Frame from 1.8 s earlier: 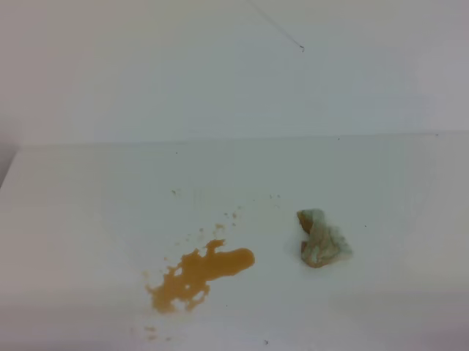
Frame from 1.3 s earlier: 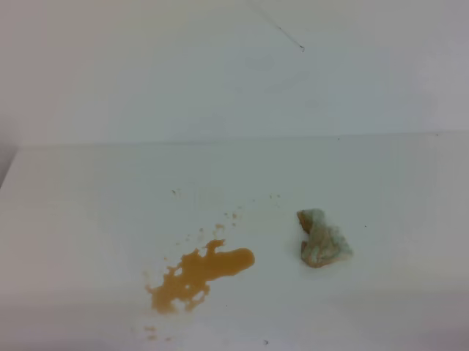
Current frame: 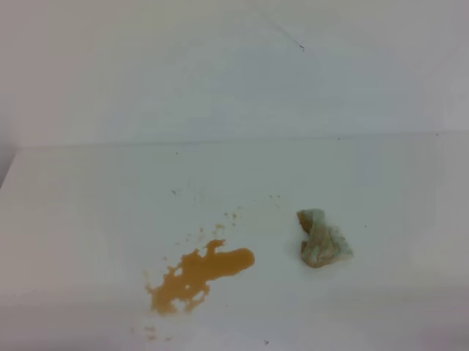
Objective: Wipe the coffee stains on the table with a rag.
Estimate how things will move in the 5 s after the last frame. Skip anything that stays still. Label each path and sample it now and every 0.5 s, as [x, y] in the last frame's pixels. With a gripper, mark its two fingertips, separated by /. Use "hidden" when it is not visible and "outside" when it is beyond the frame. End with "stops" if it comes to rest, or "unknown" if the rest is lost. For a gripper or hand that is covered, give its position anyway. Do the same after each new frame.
robot's right gripper: outside outside outside outside outside outside outside [393, 160]/[396, 159] [342, 175]/[367, 162] [300, 214]/[338, 195] [301, 237]/[337, 220]

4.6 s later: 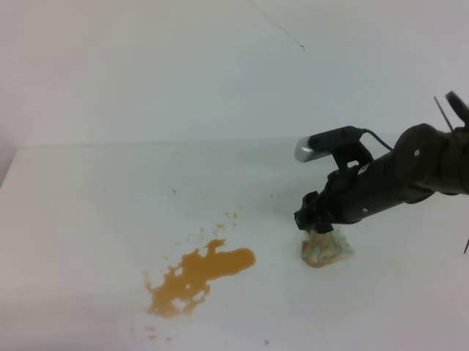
stained green rag: [322, 240] [322, 240] [320, 243] [274, 229] [235, 237] [231, 256] [230, 262] [207, 275] [186, 289] [173, 300] [191, 285]
robot's right gripper: [298, 220]/[336, 202] [302, 239]/[337, 223] [310, 239]/[329, 232] [274, 203]/[278, 201] [222, 216]/[227, 213] [240, 242]/[244, 239] [241, 249]/[245, 246] [205, 261]/[209, 258] [161, 280]/[166, 276] [140, 309]/[145, 305] [183, 269]/[187, 265]

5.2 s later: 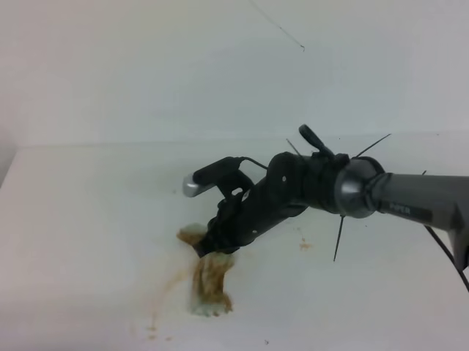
stained green rag: [207, 271] [202, 278] [169, 288] [159, 284] [165, 292] [171, 301] [240, 235] [321, 184] [366, 189] [374, 231] [361, 256]
robot's right gripper: [208, 251]/[212, 248] [197, 260]/[200, 257] [133, 222]/[137, 218] [141, 268]/[145, 264] [160, 316]/[163, 311] [174, 289]/[177, 285] [248, 218]/[252, 215] [303, 153]/[308, 151] [380, 153]/[385, 150] [377, 212]/[387, 209] [359, 193]/[416, 175]

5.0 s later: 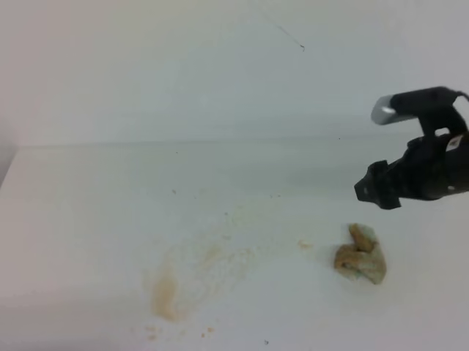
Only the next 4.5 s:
robot's right gripper: [359, 193]/[416, 175] outside outside outside outside outside outside stops

